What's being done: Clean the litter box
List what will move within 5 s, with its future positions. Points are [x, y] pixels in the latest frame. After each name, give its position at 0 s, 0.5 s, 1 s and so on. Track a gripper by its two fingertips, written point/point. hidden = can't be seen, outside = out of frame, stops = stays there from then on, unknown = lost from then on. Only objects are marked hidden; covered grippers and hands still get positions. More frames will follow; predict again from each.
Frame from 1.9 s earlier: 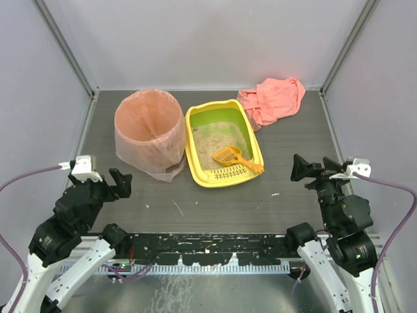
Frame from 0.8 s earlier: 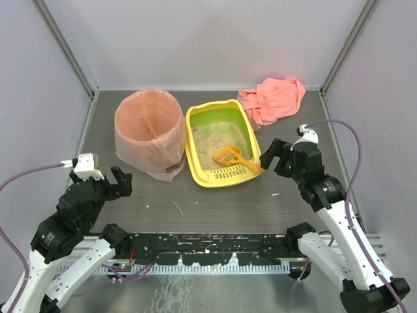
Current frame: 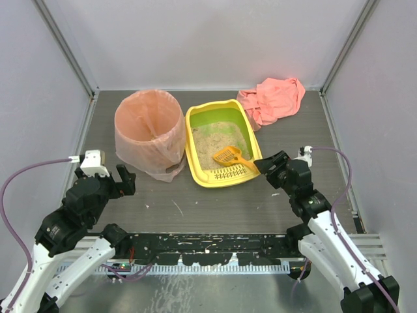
orange slotted litter scoop: [235, 158] [234, 149] [233, 140] [233, 135] [232, 138] [232, 139] [233, 141] [234, 149] [233, 150] [234, 150] [237, 149]
robot's left gripper: [107, 175]/[133, 173] [107, 175]/[133, 173] [114, 157]/[141, 160] [172, 121]/[191, 140] [221, 123]/[228, 147] [233, 128]/[236, 144] [237, 139]/[237, 141] [241, 140]/[242, 142] [241, 138]/[242, 141] [241, 139]/[242, 142] [216, 135]/[228, 149]
robot's right gripper: [256, 162]/[264, 171] [253, 165]/[258, 170] [251, 145]/[254, 147] [247, 134]/[251, 134] [246, 134]/[250, 134] [245, 136]/[248, 135] [244, 136]/[247, 135] [242, 133]/[255, 131] [242, 131]/[249, 130] [242, 133]/[245, 133] [249, 130]/[252, 130]

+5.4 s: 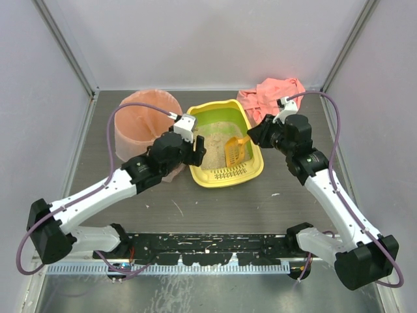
orange slotted litter scoop: [238, 148] [241, 147] [244, 146] [245, 148] [245, 152] [232, 155] [221, 158] [216, 159] [215, 159] [227, 143] [241, 130]
yellow and green litter box: [223, 143] [223, 143] [223, 143] [227, 146] [232, 152] [232, 155] stops
robot's left gripper: [189, 144]/[204, 149] [193, 149]/[206, 152] [188, 152]/[201, 155] [192, 153]/[200, 156] [198, 152]/[205, 156] [196, 155]/[205, 160] [197, 157]/[205, 162] [196, 158]/[204, 162] [195, 162]/[202, 166] stops
robot's right gripper: [249, 132]/[253, 132] [253, 131]/[257, 131] [256, 131]/[260, 131] [260, 133]/[264, 133] [255, 136]/[259, 136] [234, 141]/[237, 140] [225, 140]/[227, 139] [219, 144]/[222, 142] [218, 145]/[220, 143] [232, 127]/[236, 125] [237, 113]/[241, 112]

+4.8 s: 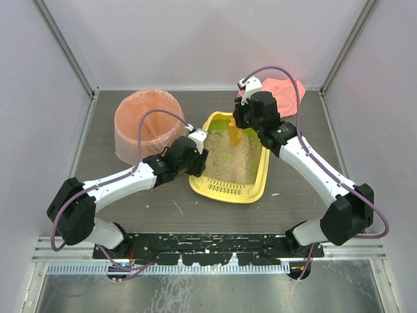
orange slotted litter scoop: [236, 128] [251, 135] [256, 139] [256, 139] [254, 138] [252, 138] [246, 139] [237, 141] [231, 143] [232, 143] [237, 143]
yellow and green litter box: [231, 158] [238, 157] [240, 157] [240, 157] [240, 157] [240, 157] [240, 157] [238, 157] [233, 158] stops
robot's left gripper: [195, 162]/[204, 167] [202, 168]/[211, 173] [205, 170]/[217, 177] [204, 171]/[217, 178] [199, 164]/[216, 172] [190, 158]/[209, 167] [181, 156]/[201, 166] [173, 157]/[195, 166] [170, 156]/[192, 165] [157, 151]/[181, 160] [149, 152]/[174, 161]
robot's right gripper: [235, 115]/[239, 113] [247, 118]/[252, 117] [251, 119]/[255, 118] [249, 122]/[253, 121] [247, 121]/[252, 120] [251, 120]/[255, 120] [250, 123]/[253, 124] [245, 133]/[248, 135] [244, 136]/[246, 137] [250, 134]/[252, 136] [264, 137]/[265, 139]

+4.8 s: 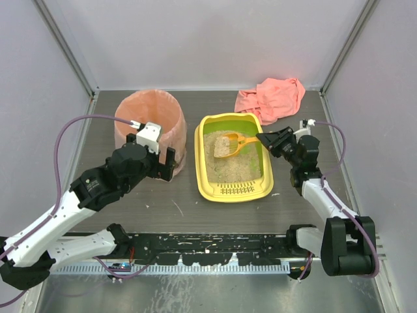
orange slotted litter scoop: [235, 143] [241, 142] [241, 143] [243, 144] [242, 143] [242, 143] [242, 143] [238, 139] [219, 114] [192, 101] [172, 97]
robot's left gripper: [150, 152]/[174, 161] [147, 151]/[173, 157] [138, 147]/[165, 153] [123, 148]/[152, 153] [110, 149]/[140, 151] [109, 151]/[138, 152] [108, 152]/[137, 152] [105, 153]/[134, 151] [102, 155]/[131, 152] [100, 157]/[129, 153] [99, 157]/[128, 153]
robot's right gripper: [258, 135]/[260, 137] [269, 137]/[269, 140] [271, 139]/[270, 141] [271, 141]/[271, 143] [270, 139]/[270, 141] [272, 138]/[271, 140] [272, 138]/[271, 139] [270, 137]/[270, 140] [258, 107]/[258, 110] [210, 86]/[211, 88] [191, 85]/[193, 85]

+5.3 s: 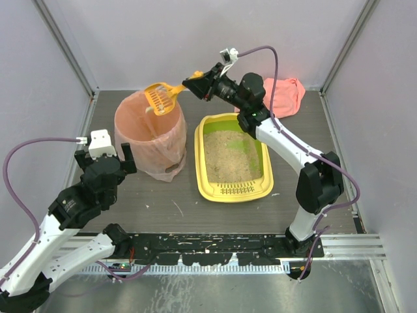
orange slotted litter scoop: [169, 95] [164, 101] [172, 92] [203, 97] [243, 119] [245, 138] hidden hidden hidden [236, 134] [236, 134]
robot's left gripper: [99, 157]/[127, 153] [99, 157]/[127, 153] [99, 157]/[128, 153] [102, 157]/[131, 153] [131, 152]/[157, 154] [127, 149]/[154, 151] [118, 153]/[146, 153] [114, 154]/[142, 154] stops
robot's right gripper: [183, 82]/[185, 80] [173, 92]/[175, 89] [179, 82]/[182, 80] [225, 85]/[228, 84] [255, 111]/[260, 111] [239, 117]/[244, 116] [237, 117]/[241, 115] [234, 120]/[238, 118] [232, 118]/[235, 117] [226, 119]/[230, 117] [233, 116]/[237, 116]

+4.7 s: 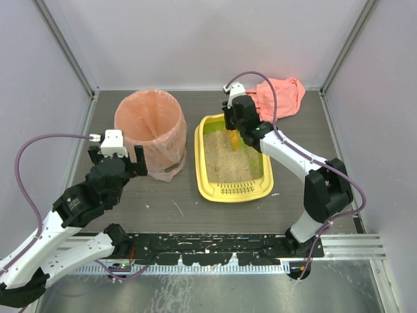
orange slotted litter scoop: [235, 134] [237, 134] [233, 137] [228, 139] [223, 141] [227, 141] [232, 141] [235, 141] [237, 140] stops
robot's left gripper: [114, 154]/[143, 154] [115, 154]/[143, 154] [115, 154]/[144, 154] [115, 154]/[144, 154] [117, 154]/[145, 154] [117, 154]/[145, 154] [117, 154]/[145, 154] [120, 155]/[148, 156] [122, 155]/[150, 156] stops
robot's right gripper: [227, 118]/[231, 116] [238, 117]/[242, 117] [240, 121]/[244, 122] [236, 127]/[239, 128] [234, 132]/[237, 133] [238, 132]/[240, 134] [250, 132]/[252, 134] [263, 135]/[264, 137] [269, 136]/[268, 138] [267, 136]/[267, 138] [271, 134]/[271, 136]

